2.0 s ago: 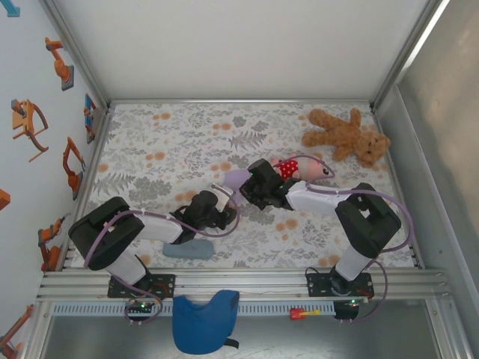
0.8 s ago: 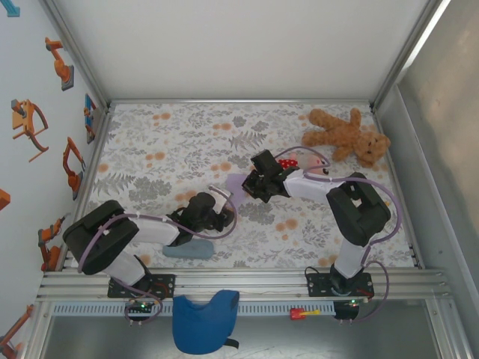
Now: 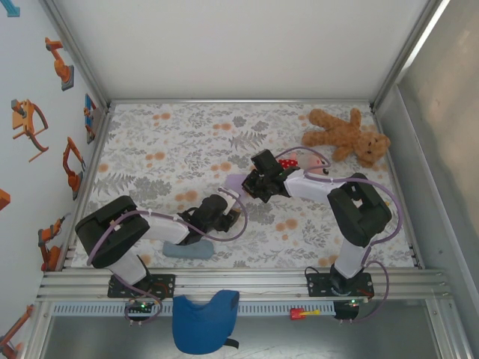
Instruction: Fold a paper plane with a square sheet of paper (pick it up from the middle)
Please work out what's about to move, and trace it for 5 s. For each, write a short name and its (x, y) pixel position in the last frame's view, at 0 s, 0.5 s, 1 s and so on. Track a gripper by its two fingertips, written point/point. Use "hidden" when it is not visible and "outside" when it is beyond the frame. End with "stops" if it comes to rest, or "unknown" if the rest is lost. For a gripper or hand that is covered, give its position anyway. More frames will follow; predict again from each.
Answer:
purple folded paper plane: (237, 190) (237, 191) (232, 194) (231, 194) (231, 194) (231, 194) (231, 195) (231, 196) (231, 196) (228, 195) (226, 194)
robot's left gripper: (229, 205)/(237, 211) (230, 206)/(234, 209) (225, 208)/(228, 209) (227, 210)/(230, 210) (228, 209)/(230, 210) (228, 209)/(231, 210) (226, 209)/(233, 210) (222, 211)/(228, 210) (222, 212)/(226, 211) (222, 215)/(224, 215) (222, 216)/(224, 215)
robot's right gripper: (245, 190)/(245, 190) (244, 185)/(251, 191) (254, 181)/(262, 188) (249, 187)/(259, 192) (234, 190)/(249, 194) (231, 191)/(246, 193) stops

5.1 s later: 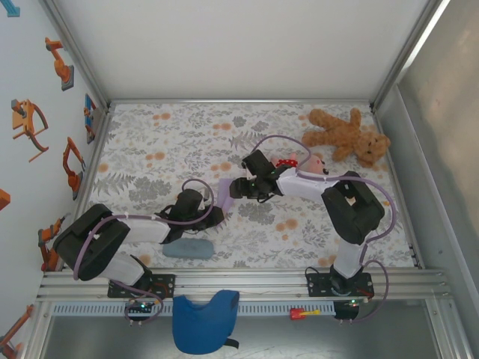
purple folded paper plane: (226, 194) (226, 194) (228, 194) (231, 193) (234, 193) stops
robot's left gripper: (222, 216)/(224, 215) (222, 216)/(225, 216) (222, 217)/(226, 216) (222, 216)/(229, 215) (217, 210)/(226, 209) (216, 197)/(230, 200) (225, 199)/(237, 208) (230, 197)/(239, 205) (232, 199)/(236, 203) stops
robot's right gripper: (233, 193)/(247, 194) (230, 189)/(245, 193) (231, 193)/(245, 198) (232, 192)/(241, 195) (242, 192)/(242, 192) (250, 186)/(250, 186) (253, 189)/(253, 189) (250, 190)/(250, 190) (249, 190)/(251, 193) (248, 174)/(257, 183) (244, 181)/(265, 189)

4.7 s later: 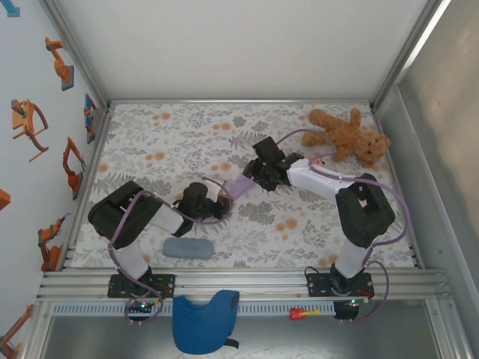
robot's left gripper: (231, 199)/(234, 201) (233, 199)/(235, 200) (233, 199)/(235, 200) (234, 200)/(238, 202) (231, 201)/(238, 203) (228, 202)/(233, 202) (229, 205)/(232, 205) stops
robot's right gripper: (248, 174)/(260, 182) (243, 183)/(263, 190) (237, 184)/(254, 188) (238, 186)/(255, 189) (239, 186)/(255, 189) (239, 186)/(255, 189) (239, 186)/(255, 189) (243, 188)/(261, 191) (241, 190)/(259, 191) stops

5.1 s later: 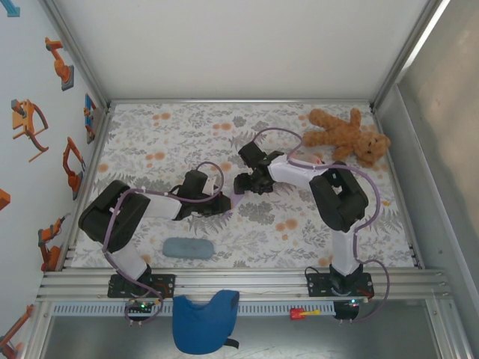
robot's left gripper: (232, 207)/(233, 207) (227, 206)/(231, 205) (224, 212)/(227, 211) (224, 212)/(226, 211) (223, 200)/(225, 199) (232, 200)/(233, 199) (230, 204)/(230, 204) stops
robot's right gripper: (240, 191)/(259, 190) (240, 191)/(259, 190) (240, 190)/(259, 190) (241, 191)/(259, 190) (241, 191)/(259, 190) (241, 191)/(259, 191) (240, 190)/(259, 190) (247, 183)/(261, 185) (233, 191)/(238, 192) (235, 191)/(238, 192) (240, 195)/(242, 195)

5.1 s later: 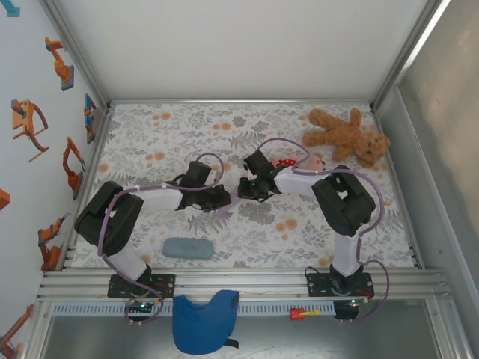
robot's left gripper: (230, 203)/(231, 202) (235, 205)/(235, 205) (232, 207)/(233, 207) (232, 203)/(232, 203) (231, 205)/(231, 205) (224, 213)/(224, 213) (217, 212)/(218, 212) (224, 209)/(224, 209) stops
robot's right gripper: (240, 194)/(242, 195) (240, 194)/(242, 194) (240, 193)/(241, 194) (240, 193)/(241, 194) (240, 193)/(241, 194) (240, 194)/(241, 194) (240, 194)/(241, 194) (234, 197)/(235, 197) (233, 196)/(234, 196) (237, 195)/(238, 195) (252, 184)/(253, 184)

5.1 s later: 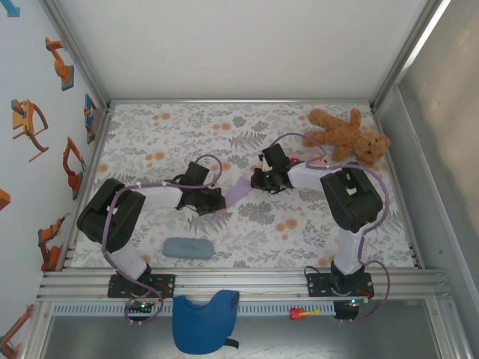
purple folded paper plane: (235, 194) (236, 195) (235, 197) (234, 197) (233, 197) (220, 191) (204, 184) (213, 190) (217, 189) stops
robot's left gripper: (225, 208)/(225, 208) (221, 208)/(226, 206) (189, 190)/(208, 184) (174, 203)/(196, 196) (173, 203)/(196, 196) (171, 203)/(193, 195) (165, 201)/(187, 192) (185, 201)/(198, 195) (204, 192)/(215, 189) (210, 196)/(219, 193) (214, 201)/(222, 200)
robot's right gripper: (253, 184)/(254, 184) (259, 177)/(261, 177) (236, 186)/(253, 188) (231, 195)/(247, 199) (238, 200)/(245, 203) (238, 192)/(238, 192) (214, 182)/(214, 182) (226, 187)/(226, 188) stops

